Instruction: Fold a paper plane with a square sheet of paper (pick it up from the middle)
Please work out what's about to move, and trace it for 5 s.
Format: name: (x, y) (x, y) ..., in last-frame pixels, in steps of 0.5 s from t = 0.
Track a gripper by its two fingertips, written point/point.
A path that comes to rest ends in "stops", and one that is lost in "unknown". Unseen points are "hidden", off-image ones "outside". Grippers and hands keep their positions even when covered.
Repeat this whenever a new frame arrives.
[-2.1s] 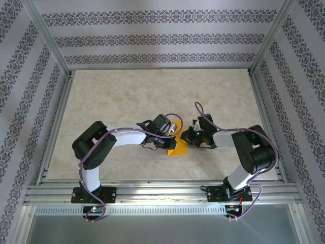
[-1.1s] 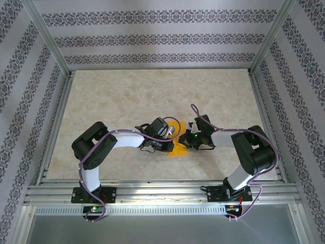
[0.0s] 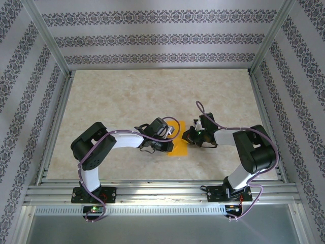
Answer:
robot's left gripper: (172, 149)/(172, 149) (180, 143)/(180, 143) (180, 146)/(180, 146) (174, 150)/(174, 150) (168, 154)/(168, 154) (173, 151)/(173, 151) (172, 151)/(172, 151) (172, 151)/(172, 151) (171, 152)/(171, 152) (171, 152)/(171, 152) (173, 140)/(173, 140)
robot's right gripper: (182, 138)/(182, 138) (182, 138)/(182, 138) (182, 138)/(182, 138) (182, 138)/(182, 138) (182, 138)/(182, 138) (182, 138)/(182, 138) (176, 140)/(176, 140) (175, 145)/(175, 145) (174, 148)/(174, 148) (187, 136)/(188, 136) (183, 142)/(184, 143)

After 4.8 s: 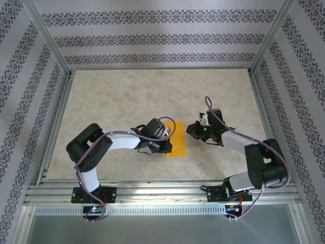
orange folded paper: (176, 139) (176, 139) (175, 139) (175, 138) (175, 138) (175, 139) (173, 139) (183, 133) (193, 126) (181, 128) (171, 132)
robot's left gripper: (171, 151)/(171, 151) (173, 136)/(173, 136) (169, 143)/(169, 143) (169, 143)/(169, 143) (169, 143)/(169, 143) (169, 143)/(169, 143) (168, 143)/(169, 143) (164, 137)/(167, 137) (148, 127)/(153, 127) (128, 127)/(134, 125) (139, 128)/(145, 127)
robot's right gripper: (186, 131)/(186, 132) (184, 147)/(186, 149) (182, 152)/(185, 155) (178, 149)/(182, 153) (176, 140)/(182, 145) (178, 139)/(181, 142) (179, 137)/(180, 138) (180, 135)/(180, 135) (197, 115)/(197, 115) (172, 126)/(172, 126) (176, 123)/(180, 124)

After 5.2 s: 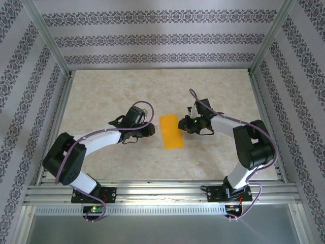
robot's left gripper: (148, 131)/(153, 130) (156, 133)/(161, 132) (161, 136)/(165, 134) (162, 136)/(166, 135) (162, 137)/(166, 135) (163, 137)/(166, 135) (164, 137)/(164, 137) stops
robot's right gripper: (178, 128)/(180, 128) (177, 133)/(178, 134) (177, 132)/(178, 133) (177, 132)/(179, 133) (177, 132)/(179, 133) (177, 132)/(179, 133) (177, 135)/(179, 136) (179, 131)/(183, 131) (166, 153)/(169, 146) (163, 153)/(166, 147) (164, 148)/(166, 145)

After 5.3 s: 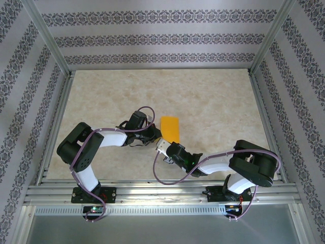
robot's left gripper: (162, 136)/(162, 136) (159, 134)/(162, 132) (152, 130)/(154, 128) (157, 117)/(159, 116) (165, 119)/(167, 118) (167, 127)/(169, 126) (166, 131)/(168, 130) stops
robot's right gripper: (164, 147)/(166, 145) (166, 145)/(166, 145) (166, 144)/(166, 144) (167, 143)/(167, 143) (163, 149)/(163, 149) (164, 147)/(164, 147) (166, 145)/(166, 145) (169, 144)/(169, 144) (171, 143)/(171, 143) stops

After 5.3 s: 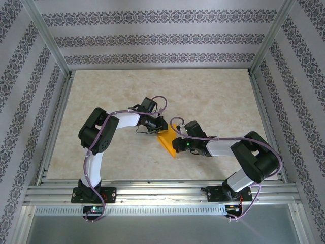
robot's left gripper: (166, 130)/(167, 130) (166, 130)/(167, 130) (166, 131)/(167, 130) (166, 131)/(167, 130) (165, 130)/(167, 129) (161, 132)/(162, 132) (167, 140)/(167, 140) (166, 143)/(166, 143) stops
robot's right gripper: (173, 144)/(173, 144) (172, 143)/(172, 143) (172, 143)/(172, 143) (172, 144)/(172, 144) (172, 144)/(172, 144) (172, 144)/(172, 144) (172, 144)/(172, 144) (172, 144)/(172, 144) (170, 140)/(172, 140) (166, 149)/(166, 149) (166, 151)/(166, 151)

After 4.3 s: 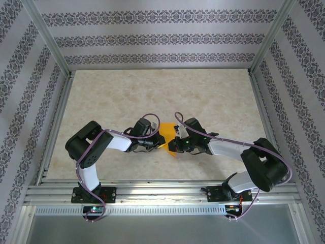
robot's left gripper: (166, 143)/(166, 143) (166, 143)/(166, 143) (166, 143)/(166, 143) (166, 143)/(166, 143) (166, 143)/(166, 143) (166, 143)/(166, 143) (166, 143)/(166, 143) (167, 144)/(167, 144) (161, 141)/(161, 141) (156, 136)/(156, 136) (163, 140)/(163, 140)
robot's right gripper: (168, 148)/(168, 148) (165, 149)/(165, 149) (167, 152)/(167, 152) (169, 154)/(169, 154) (174, 160)/(175, 160) (168, 148)/(168, 148) (169, 151)/(169, 151) stops

